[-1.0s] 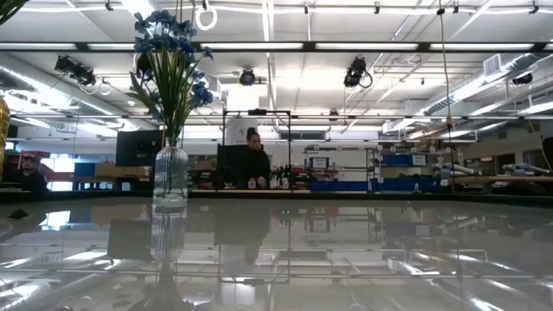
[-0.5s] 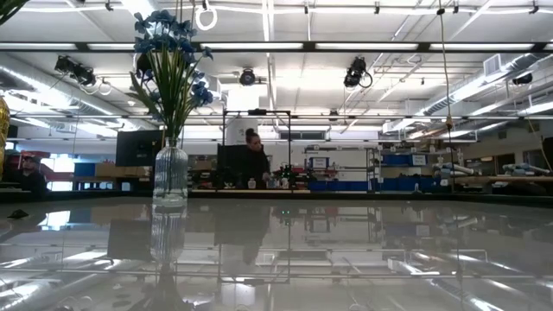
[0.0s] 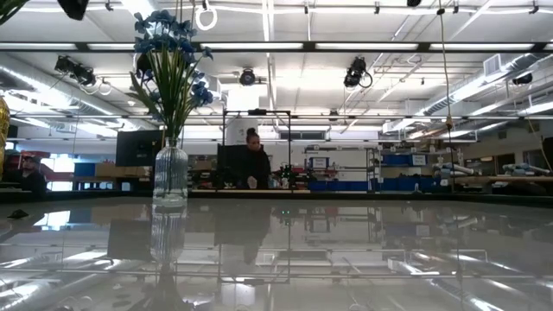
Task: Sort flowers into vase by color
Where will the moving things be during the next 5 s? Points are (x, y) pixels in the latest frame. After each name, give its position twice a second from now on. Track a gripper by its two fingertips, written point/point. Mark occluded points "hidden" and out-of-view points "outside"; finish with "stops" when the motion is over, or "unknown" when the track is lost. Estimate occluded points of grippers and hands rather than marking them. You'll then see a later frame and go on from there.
robot's left gripper: outside (123, 19)/(123, 19) (131, 34)/(131, 34) (128, 44)/(128, 44) (135, 68)/(135, 68) (141, 75)/(141, 75) (142, 78)/(142, 78) (150, 82)/(150, 82) (152, 88)/(152, 88) (145, 83)/(145, 83) (148, 86)/(147, 85)
robot's right gripper: outside outside outside (391, 21)/(391, 21) (399, 35)/(398, 36) (410, 44)/(410, 45) (423, 56)/(422, 56) (428, 75)/(428, 75) (433, 72)/(433, 73) (434, 75)/(433, 76) (430, 85)/(429, 87)

